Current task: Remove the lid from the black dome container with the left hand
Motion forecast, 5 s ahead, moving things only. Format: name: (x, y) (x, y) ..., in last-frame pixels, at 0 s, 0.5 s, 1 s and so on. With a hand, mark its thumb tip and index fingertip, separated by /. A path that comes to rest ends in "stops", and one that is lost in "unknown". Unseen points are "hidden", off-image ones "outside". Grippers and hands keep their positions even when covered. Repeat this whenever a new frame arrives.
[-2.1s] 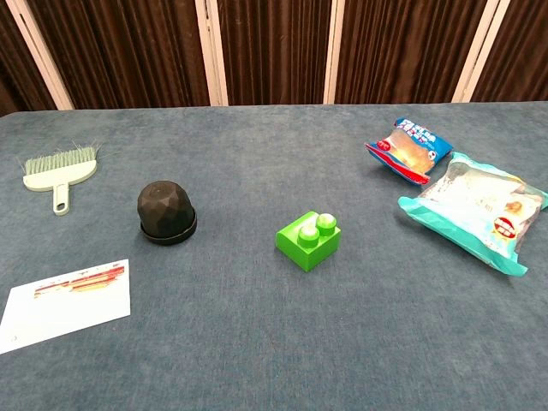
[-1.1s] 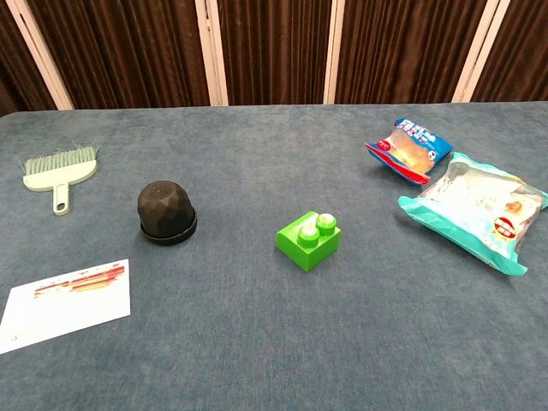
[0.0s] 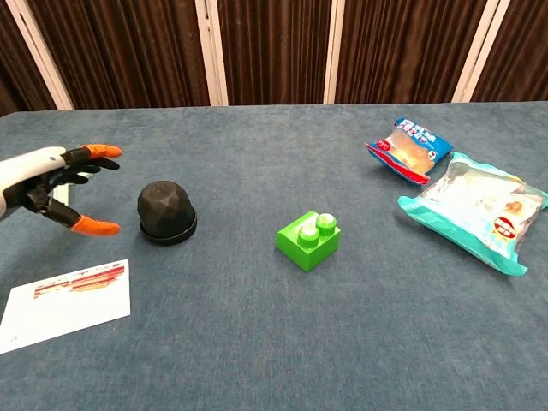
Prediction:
black faceted dome lid: (165, 210) (165, 210) (165, 210) (165, 210) (165, 211) (166, 212) (165, 209) (158, 177) (134, 75) (117, 13) (117, 46)
black round container base: (169, 224) (169, 224) (169, 224) (169, 225) (169, 225) (170, 226) (169, 223) (165, 192) (144, 90) (128, 29) (130, 64)
left robot hand: (118, 229)/(121, 152) (151, 239)/(154, 163) (162, 245)/(162, 171) (171, 247)/(168, 174) (171, 247)/(167, 173) (172, 245)/(169, 172) (172, 245)/(169, 174) (167, 213)/(165, 143) (142, 112)/(141, 58) (127, 51)/(119, 0) (133, 85)/(117, 18)

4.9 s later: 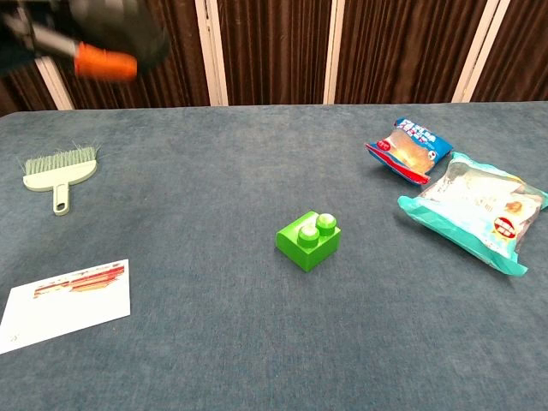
black faceted dome lid: (118, 27) (114, 120) hidden (129, 133) (140, 164) (148, 182) (143, 191) (152, 201) (149, 200) (147, 191) (153, 196)
black round container base: (131, 45) (125, 137) (119, 2) (140, 148) (149, 178) (156, 195) (148, 205) (153, 215) (152, 215) (153, 209) (158, 216)
left robot hand: (135, 68)/(120, 0) (126, 155)/(104, 91) (128, 14)/(111, 0) (141, 168)/(121, 104) (152, 197)/(134, 137) (158, 214)/(146, 156) (152, 223)/(145, 164) (158, 227)/(163, 176) (155, 223)/(159, 168) (152, 205)/(155, 156) (158, 210)/(162, 161)

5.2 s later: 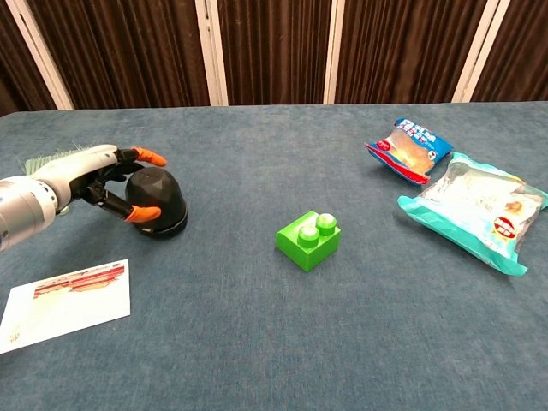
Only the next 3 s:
black faceted dome lid: (156, 199) (148, 204) (169, 180) (199, 186) (219, 199) stops
black round container base: (160, 218) (152, 227) stops
left robot hand: (160, 212)/(165, 163) (152, 217)/(159, 170) (174, 193)/(177, 150) (205, 200)/(207, 158) (221, 219)/(225, 167) (184, 193)/(190, 118) outside

